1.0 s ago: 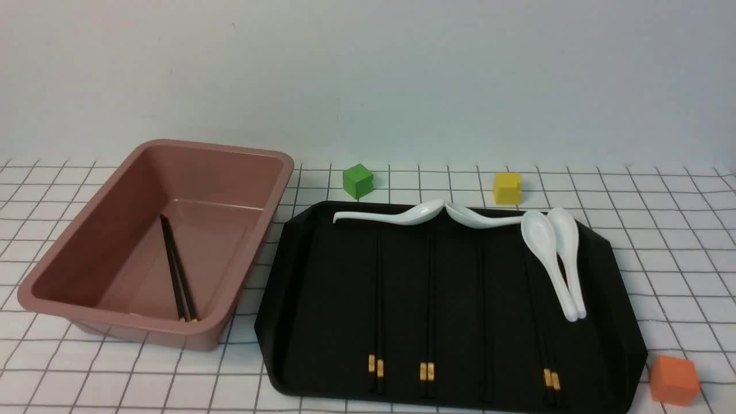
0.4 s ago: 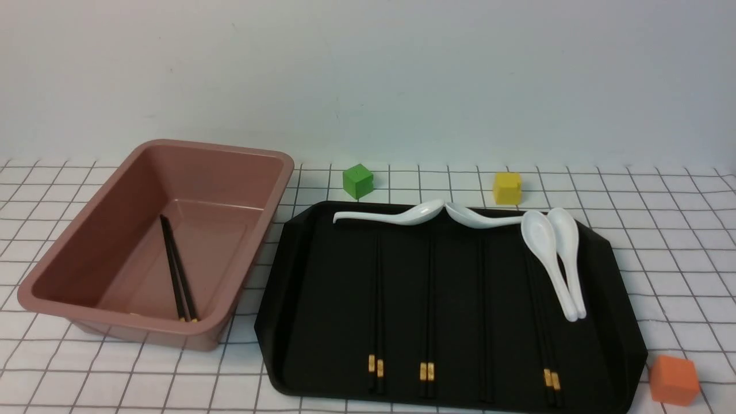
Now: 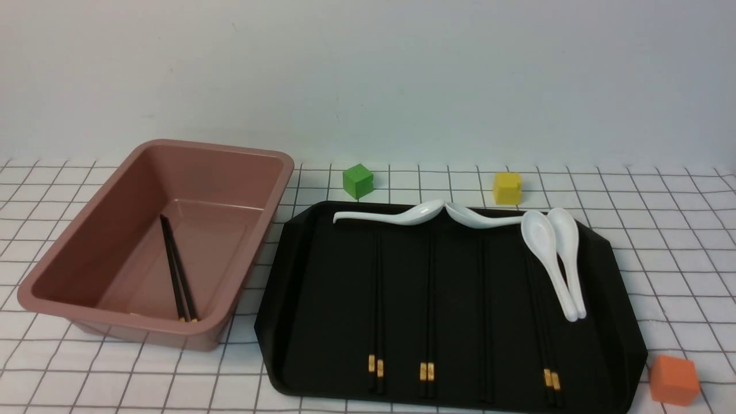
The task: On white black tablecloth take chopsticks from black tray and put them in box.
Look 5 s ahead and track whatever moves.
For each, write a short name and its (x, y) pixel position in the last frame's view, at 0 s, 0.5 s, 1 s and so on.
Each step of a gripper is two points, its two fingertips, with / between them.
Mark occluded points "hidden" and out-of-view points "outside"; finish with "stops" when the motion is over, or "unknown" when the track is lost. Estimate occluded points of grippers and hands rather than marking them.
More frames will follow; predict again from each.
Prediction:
pair of black chopsticks with gold bands: (377, 314) (377, 314) (377, 314) (377, 314) (377, 314) (359, 305) (266, 258) (174, 212) (182, 255) (191, 260) (191, 260)
robot's left gripper: outside outside (43, 406)/(34, 394) outside (332, 348)/(360, 342) (356, 350)/(392, 353) (372, 350)/(384, 351) (178, 244)/(192, 241) (152, 229)/(168, 226) (104, 350)/(104, 350) (70, 342)/(70, 342)

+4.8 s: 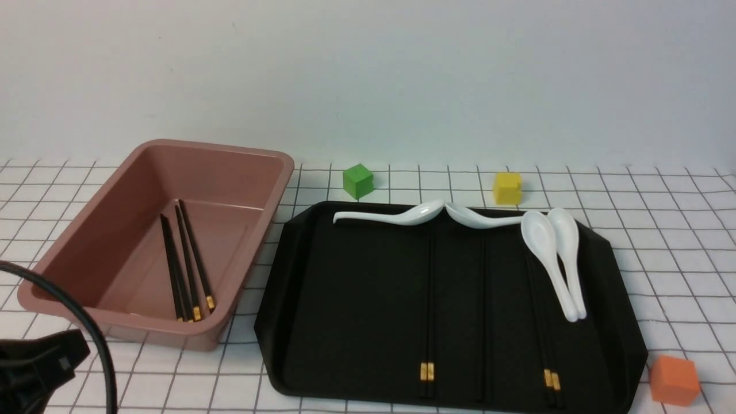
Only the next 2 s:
robot's left gripper: (76, 347)/(76, 347) (43, 336)/(43, 336) outside outside outside

